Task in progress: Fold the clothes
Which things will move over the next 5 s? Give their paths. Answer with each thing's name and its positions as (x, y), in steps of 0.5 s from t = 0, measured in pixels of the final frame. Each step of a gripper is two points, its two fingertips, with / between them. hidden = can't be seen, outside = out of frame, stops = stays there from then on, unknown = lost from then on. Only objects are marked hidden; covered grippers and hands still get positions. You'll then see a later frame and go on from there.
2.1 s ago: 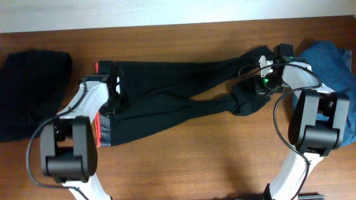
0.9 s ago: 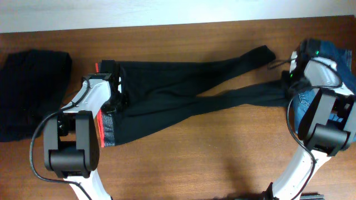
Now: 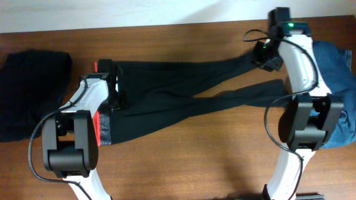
black leggings with red waistband: (176, 94) (176, 94) (176, 94) (176, 94) (175, 93) (175, 92) (173, 91) (168, 88) stops
robot's right gripper: (255, 64)/(261, 67) (251, 81)/(256, 84) (253, 82)/(261, 88) (253, 81)/(263, 89) (256, 87)/(256, 87) (258, 75)/(258, 75) (257, 66)/(257, 66) (267, 53)/(267, 53) (273, 62)/(273, 62) (270, 50)/(270, 50) (264, 58)/(264, 58)

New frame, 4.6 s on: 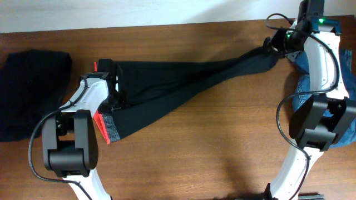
black leggings with red waistband: (167, 87) (167, 87) (166, 87) (167, 87) (168, 88) (171, 90) (175, 94) stops
robot's right gripper: (269, 51)/(270, 51) (262, 54)/(262, 55) (259, 49)/(259, 49) (262, 55)/(262, 55) (266, 60)/(266, 60) (272, 78)/(272, 78) (279, 103)/(283, 105) (278, 91)/(299, 100) (265, 82)/(284, 81) (261, 90)/(277, 88) (255, 92)/(269, 89)

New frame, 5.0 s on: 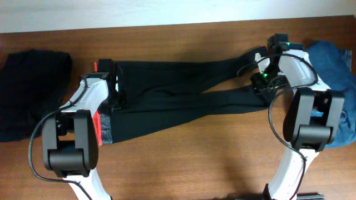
robot's left gripper: (109, 110)/(126, 106) (109, 110)/(126, 106) (109, 110)/(126, 106) (109, 110)/(126, 106) (109, 110)/(126, 106) (109, 108)/(127, 105) (110, 71)/(128, 68) (125, 72)/(127, 72) (124, 77)/(126, 76) (123, 81)/(125, 81) (123, 81)/(125, 81)
robot's right gripper: (255, 92)/(269, 89) (256, 91)/(263, 90) (263, 94)/(264, 94) (290, 95)/(292, 95) (296, 93)/(311, 95) (280, 77)/(292, 80) (251, 65)/(265, 64) (244, 52)/(257, 50) (239, 61)/(252, 59) (240, 73)/(254, 71) (241, 83)/(255, 81)

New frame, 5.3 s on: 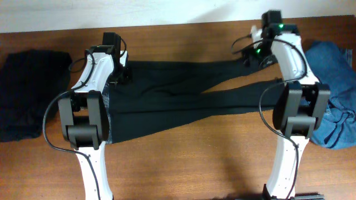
robot's left gripper: (122, 81)/(126, 81) (119, 80)/(130, 80) (113, 80)/(136, 79) stops
robot's right gripper: (247, 61)/(266, 58) (264, 44)/(285, 42) (257, 59)/(275, 57) (266, 58)/(286, 57) (261, 59)/(275, 59) (263, 60)/(279, 62) (271, 66)/(271, 66) (269, 52)/(282, 54) (265, 58)/(277, 59) (267, 62)/(268, 62) (281, 53)/(281, 53)

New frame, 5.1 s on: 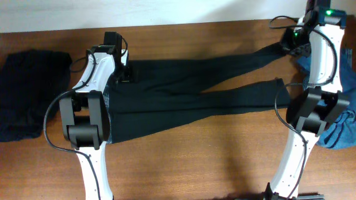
robot's left gripper: (113, 80)/(136, 79) (113, 80)/(136, 79) (113, 80)/(136, 79) (113, 80)/(136, 79) (113, 80)/(136, 79) (113, 80)/(136, 79) (113, 80)/(136, 79) (113, 80)/(136, 79) (113, 80)/(136, 79) (114, 79)/(137, 78) (101, 39)/(128, 37)
robot's right gripper: (284, 52)/(284, 52) (286, 54)/(286, 54) (283, 53)/(283, 53) (290, 69)/(290, 70) (289, 67)/(289, 67) (278, 55)/(296, 70) (265, 63)/(289, 67) (262, 65)/(286, 66) (260, 53)/(285, 51) (267, 42)/(296, 41) (270, 42)/(299, 42)

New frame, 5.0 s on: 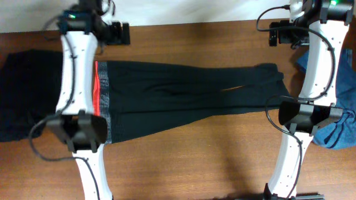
robot's left gripper: (101, 39)/(128, 37) (70, 51)/(105, 45) (75, 72)/(108, 65) (69, 80)/(104, 71) (70, 71)/(100, 61) (67, 61)/(92, 51) (73, 56)/(98, 50) (87, 60)/(110, 57) (90, 60)/(112, 58) (91, 63)/(113, 61) (92, 63)/(113, 60)
robot's right gripper: (270, 42)/(299, 42) (289, 52)/(326, 55) (281, 91)/(316, 97) (281, 75)/(315, 79) (273, 74)/(304, 77) (269, 56)/(299, 55) (264, 58)/(289, 56) (263, 56)/(287, 53) (259, 60)/(282, 57) (259, 58)/(282, 55) (256, 64)/(278, 62)

